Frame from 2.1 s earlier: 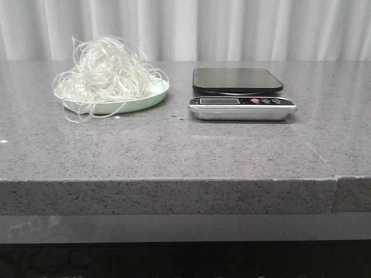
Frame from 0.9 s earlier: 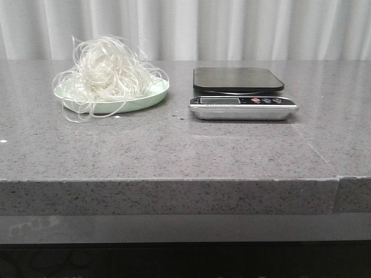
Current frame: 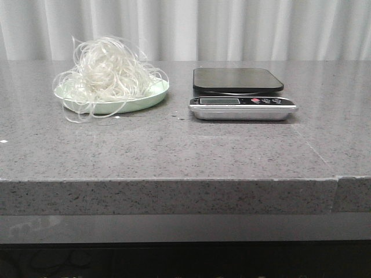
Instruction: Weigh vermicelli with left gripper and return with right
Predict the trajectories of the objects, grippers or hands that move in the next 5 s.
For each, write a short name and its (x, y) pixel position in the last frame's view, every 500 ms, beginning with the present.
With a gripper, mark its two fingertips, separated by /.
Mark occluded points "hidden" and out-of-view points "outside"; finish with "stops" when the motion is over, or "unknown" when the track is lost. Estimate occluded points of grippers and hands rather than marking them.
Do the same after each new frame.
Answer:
white vermicelli bundle: (108, 76) (108, 76) (108, 76) (108, 76) (108, 79) (107, 67) (105, 44) (142, 9) (222, 35) (240, 53) (239, 56)
left gripper: outside outside outside outside (122, 68)/(85, 63) (118, 47)/(88, 43) (111, 11)/(95, 9) outside outside (259, 19)/(230, 16) outside

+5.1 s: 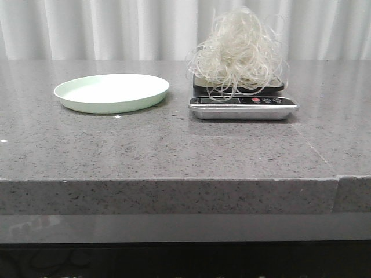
white vermicelli bundle: (239, 56) (239, 56) (239, 56) (239, 57) (238, 61) (238, 63) (225, 49) (174, 20) (124, 36) (120, 68) (119, 71)
right gripper: outside outside outside (293, 12)/(335, 10) (253, 31)/(291, 27) (223, 46)/(253, 43) (231, 45)/(250, 43) outside outside (105, 39)/(129, 35) outside

